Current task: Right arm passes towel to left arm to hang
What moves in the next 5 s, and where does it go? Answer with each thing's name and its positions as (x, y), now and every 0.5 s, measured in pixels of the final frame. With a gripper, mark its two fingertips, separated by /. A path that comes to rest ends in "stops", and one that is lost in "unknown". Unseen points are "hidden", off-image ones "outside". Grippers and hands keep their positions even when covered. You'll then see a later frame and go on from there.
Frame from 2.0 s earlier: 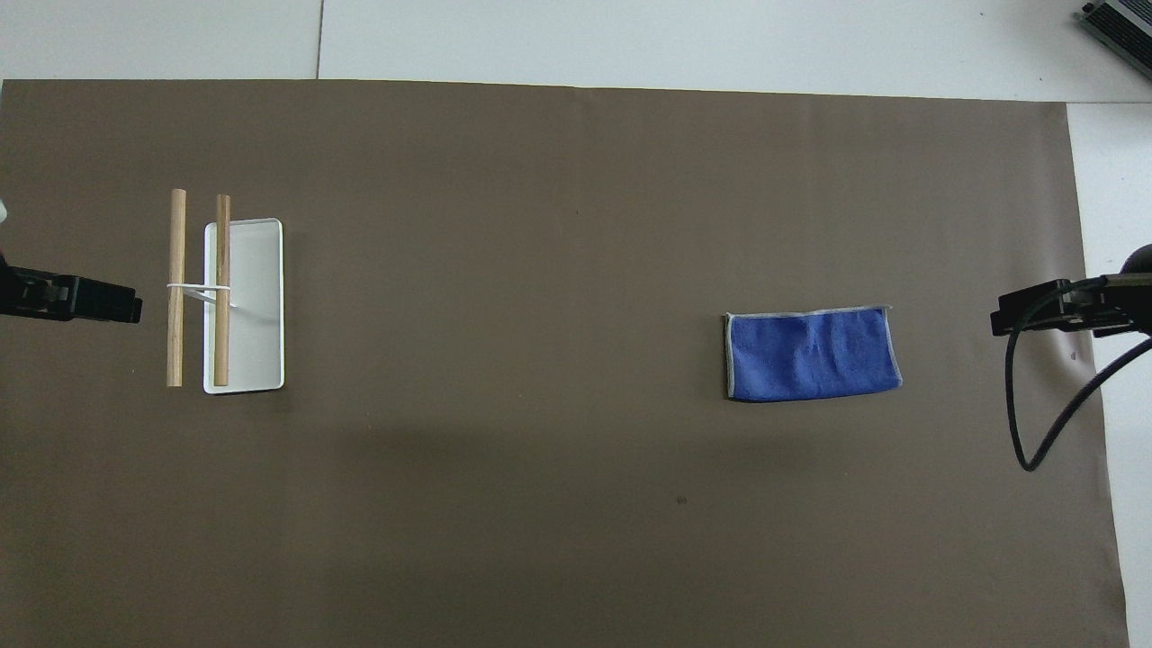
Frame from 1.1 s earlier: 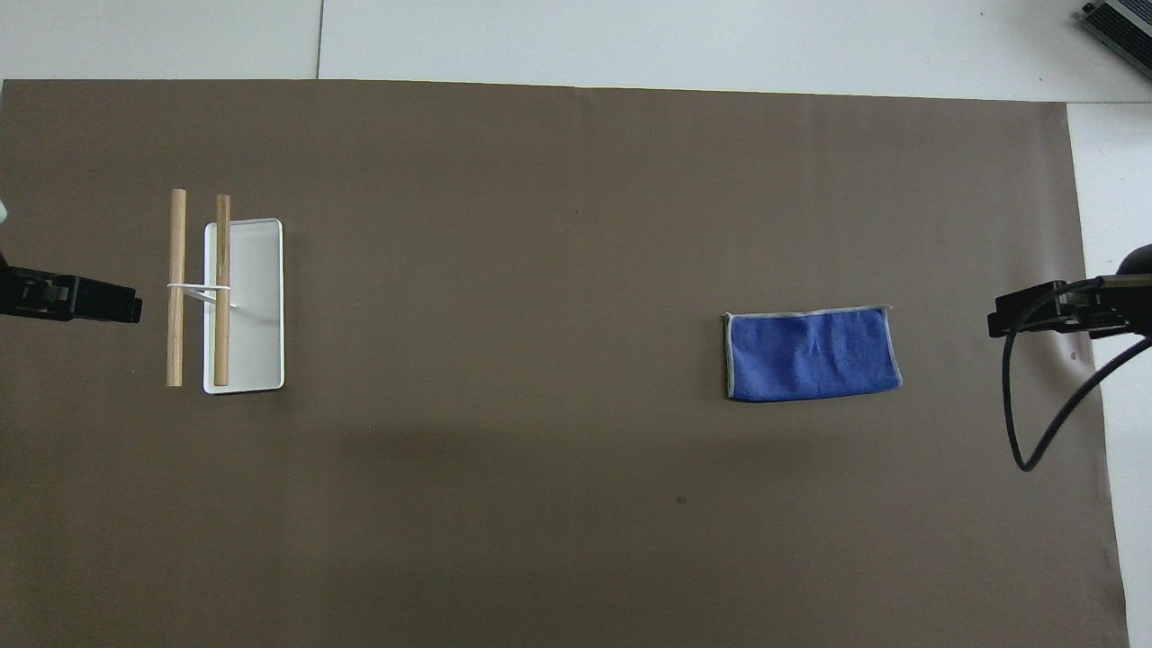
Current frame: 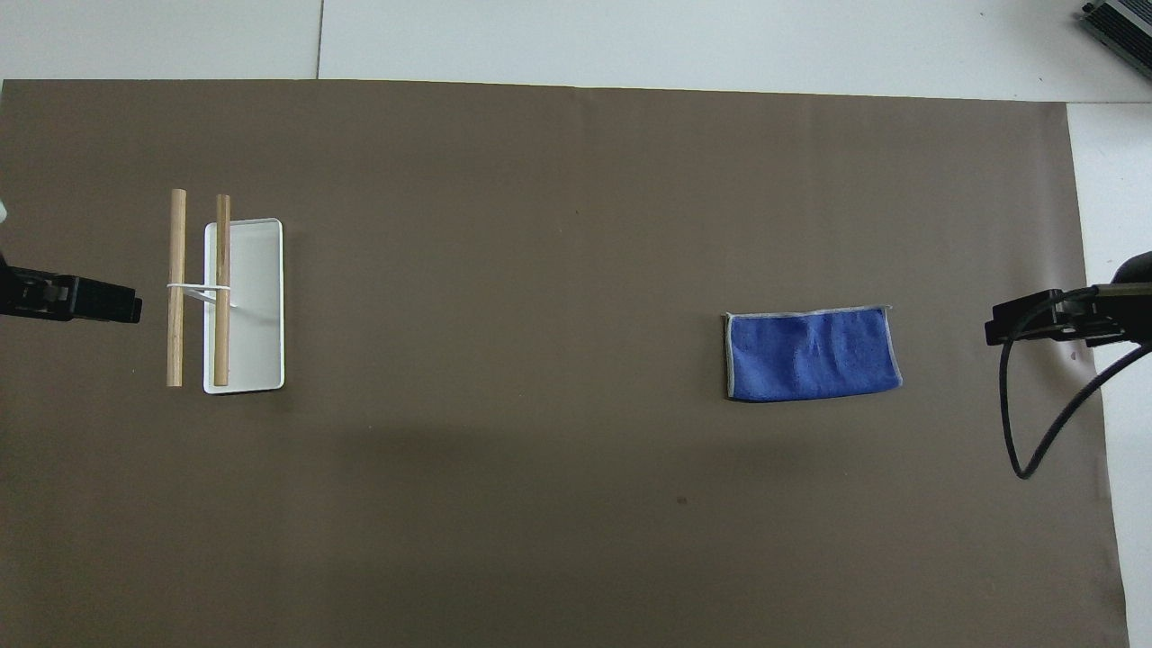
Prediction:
blue towel: (812, 355) (812, 355) (812, 355) (812, 355) (812, 355) (812, 354) (810, 352) (804, 326) (789, 293) (750, 267) (700, 250)
robot's right gripper: (1086, 336)/(993, 334) (1052, 318)/(965, 316) (961, 325)/(887, 328) (887, 344)/(825, 348) (862, 348)/(802, 355) (852, 354)/(802, 361) (823, 352)/(819, 352) (831, 325)/(828, 325) (805, 289)/(803, 288) (767, 259)/(765, 256) (724, 238)/(724, 235)

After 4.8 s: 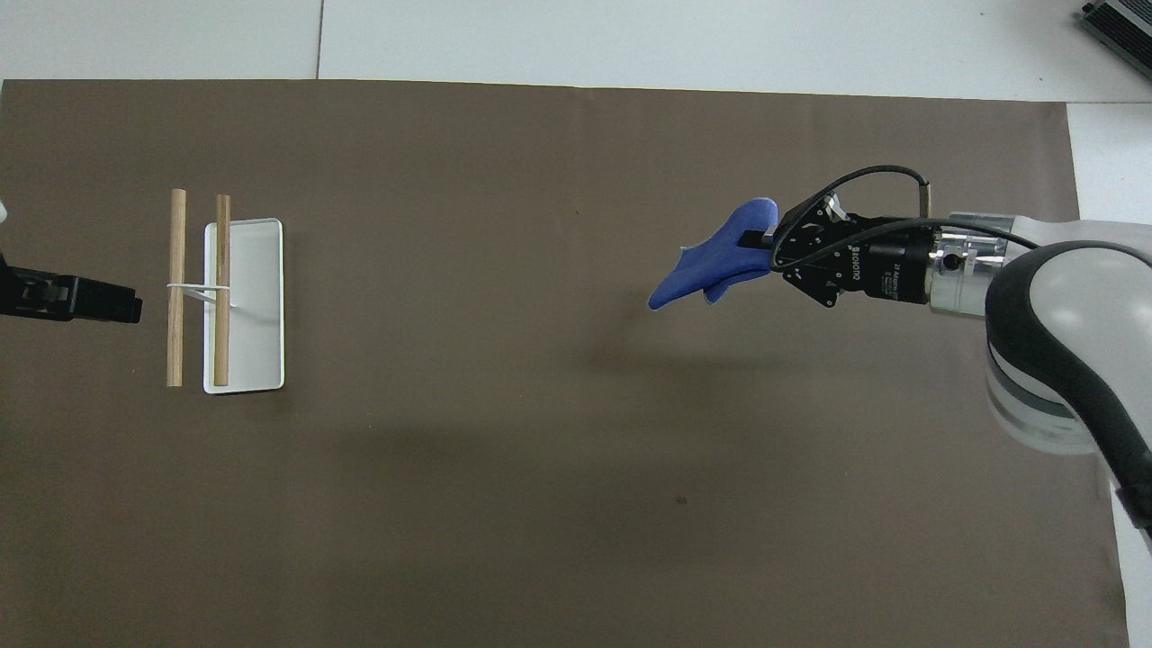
blue towel: (720, 257) (663, 238) (586, 236) (555, 244) (537, 249) (533, 250) (534, 253) (539, 258) (537, 259) (463, 263) (376, 262)
robot's left gripper: (124, 308)/(21, 300) (129, 309)/(27, 300) (157, 316)/(62, 315) (263, 308)/(202, 353) (357, 274)/(323, 341) (435, 256)/(426, 336) (455, 252)/(457, 334) (471, 274)/(474, 304) (478, 284)/(478, 285) (423, 258)/(423, 260) (346, 230)/(346, 231)
robot's right gripper: (740, 244)/(740, 242) (680, 221)/(680, 218) (612, 219)/(612, 215) (584, 225)/(585, 221) (565, 232)/(566, 229) (565, 232)/(566, 229) (565, 232)/(566, 228) (559, 238)/(560, 234) (556, 241)/(556, 237) (570, 265)/(578, 215) (671, 274)/(646, 215)

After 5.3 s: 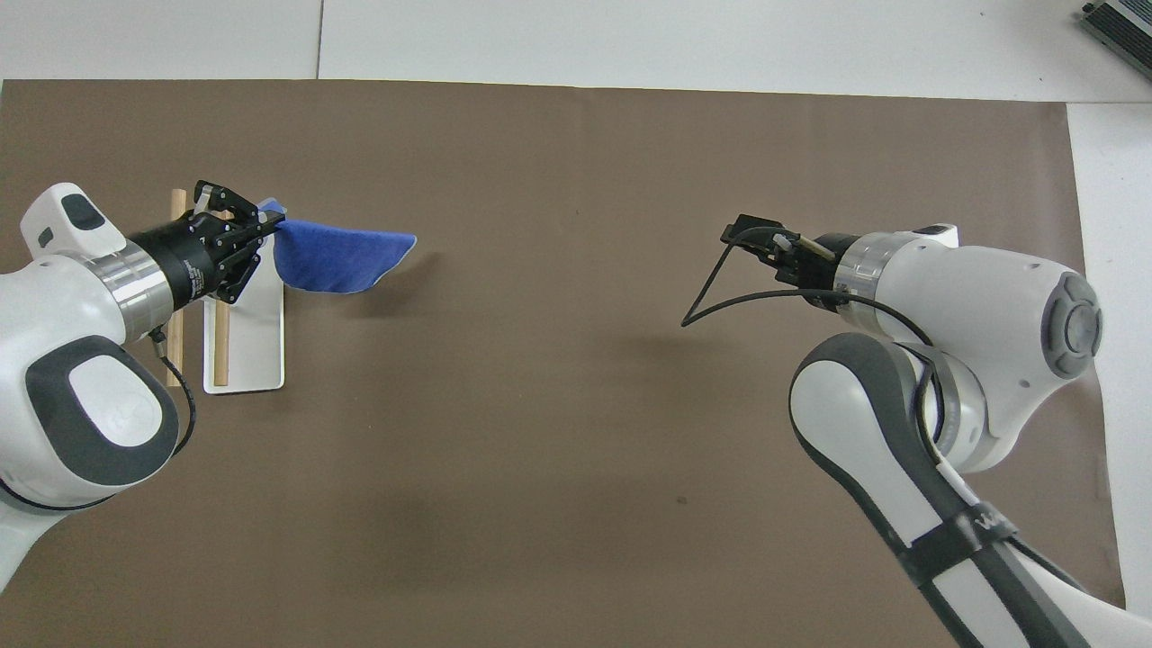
blue towel: (335, 254) (264, 249) (195, 266) (179, 264) (189, 264) (202, 266) (212, 269) stops
robot's left gripper: (269, 213)/(269, 214) (174, 227)/(174, 228) (75, 256)/(74, 258) (60, 241)/(60, 243) (100, 213)/(100, 214) (120, 209)/(120, 210) (103, 181)/(95, 228) (106, 179)/(87, 252) (98, 198)/(35, 264) (24, 273)/outside (54, 279)/outside
robot's right gripper: (776, 270)/(727, 235) (885, 273)/(816, 255) (995, 287)/(913, 265) (1063, 294)/(973, 274) (1059, 295)/(968, 278) (1072, 299)/(979, 286) (1066, 307)/(973, 295) (1063, 317)/(970, 306) (1070, 313)/(977, 303) (1087, 321)/(991, 314) (1086, 322)/(991, 315)

